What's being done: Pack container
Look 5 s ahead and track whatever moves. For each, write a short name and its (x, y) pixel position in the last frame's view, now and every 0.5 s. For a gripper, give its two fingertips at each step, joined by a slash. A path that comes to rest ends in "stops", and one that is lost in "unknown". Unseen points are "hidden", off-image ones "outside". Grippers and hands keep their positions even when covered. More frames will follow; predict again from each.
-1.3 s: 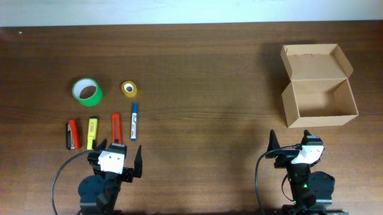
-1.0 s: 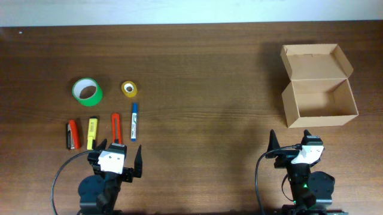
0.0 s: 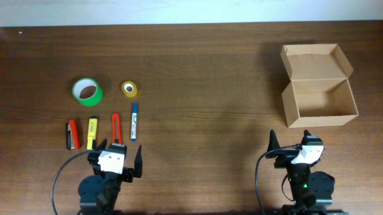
open cardboard box: (319, 85) (319, 85) (319, 85) (319, 85) (319, 85) (319, 85) (319, 85) (319, 85) (319, 89) (313, 51) (271, 37)
robot's left gripper: (107, 141)/(139, 146) (107, 141)/(139, 146) (106, 138)/(138, 142) (83, 100)/(120, 101) (49, 57)/(86, 55) (58, 71)/(88, 68) (55, 72)/(86, 69) (54, 71)/(86, 69) (55, 72)/(86, 69) (61, 78)/(91, 75) (61, 78)/(91, 75)
robot's right gripper: (273, 131)/(304, 131) (273, 131)/(304, 131) (275, 128)/(306, 129) (284, 114)/(317, 117) (295, 52)/(333, 53) (297, 71)/(321, 79) (290, 86)/(311, 91) (284, 109)/(299, 112) (288, 108)/(288, 108) (282, 73)/(282, 73) (225, 55)/(225, 55)

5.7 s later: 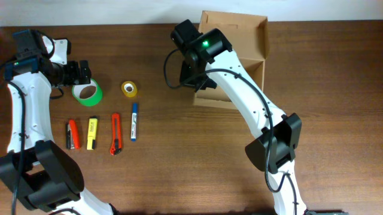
open cardboard box: (231, 60) (215, 74) (202, 80) (205, 79) (213, 77) (212, 76) (214, 76) (218, 74) stops
robot's left gripper: (61, 78)/(91, 75) (61, 78)/(91, 75) (61, 78)/(91, 75) (62, 80)/(91, 76) (62, 80)/(92, 77) (62, 80)/(92, 77) (62, 80)/(92, 77) (62, 80)/(92, 77) (62, 81)/(92, 78) (51, 59)/(86, 61) (57, 62)/(92, 65)
robot's right gripper: (195, 85)/(195, 85) (185, 99)/(185, 99) (179, 106)/(179, 106) (179, 102)/(179, 102) (186, 98)/(186, 98) (178, 96)/(196, 98) (186, 84)/(203, 86) (197, 46)/(216, 47) (306, 14)/(328, 22) (356, 80)/outside (348, 88)/(378, 107)

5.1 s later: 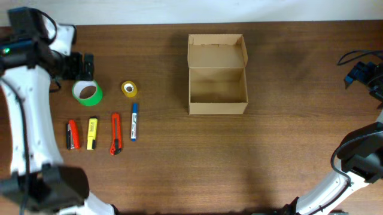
green tape roll: (87, 92) (87, 92) (87, 92) (87, 92) (87, 92) (87, 92) (87, 92) (87, 92) (87, 95) (86, 96) (89, 81)
robot's left gripper: (61, 71)/(94, 73) (81, 96)/(108, 97) (82, 92)/(107, 96) (86, 93)/(110, 98) (88, 89)/(111, 95) (91, 93)/(111, 98) (89, 96)/(104, 98) (91, 98)/(100, 99) (94, 100)/(100, 101) (98, 102)/(98, 102) (96, 78)/(97, 78)

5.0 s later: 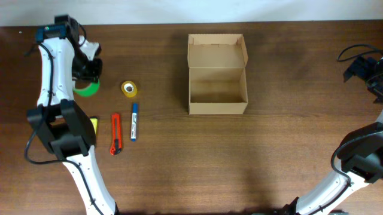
green tape roll: (86, 82) (138, 57) (173, 39) hidden hidden hidden (213, 87) (211, 90) (209, 90) (207, 90) (205, 90)
robot's left gripper: (97, 80)/(97, 80) (134, 41)/(134, 41) (199, 60)/(199, 60) (211, 79)/(211, 79) (215, 86)/(215, 86) (216, 88)/(216, 88) (214, 93)/(214, 93) (211, 99)/(211, 99) (210, 96)/(211, 98) (208, 94)/(208, 95) (206, 96)/(208, 101)

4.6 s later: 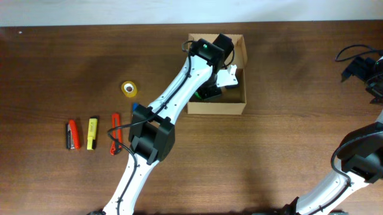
robot's left gripper: (207, 95)/(208, 97) (206, 96)/(208, 101) (205, 92)/(209, 100) (204, 85)/(204, 85) (95, 45)/(102, 47) (72, 85)/(90, 86) (117, 91)/(129, 93) (117, 83)/(129, 85) (117, 82)/(129, 84) (113, 82)/(125, 84) (116, 88)/(127, 89)

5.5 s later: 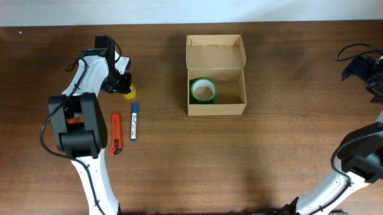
small yellow tape roll: (129, 91) (127, 87) (136, 59) (177, 44) (215, 77) (209, 85) (206, 90) (205, 93) stops
robot's left gripper: (119, 90)/(129, 91) (124, 90)/(125, 90) (123, 42)/(124, 43) (189, 36)/(190, 37) (213, 74)/(214, 75) (208, 77)/(208, 79) (207, 83)/(208, 84) (204, 88)/(205, 89) (203, 85)/(206, 90) (202, 88)/(202, 88) (188, 54)/(188, 54)

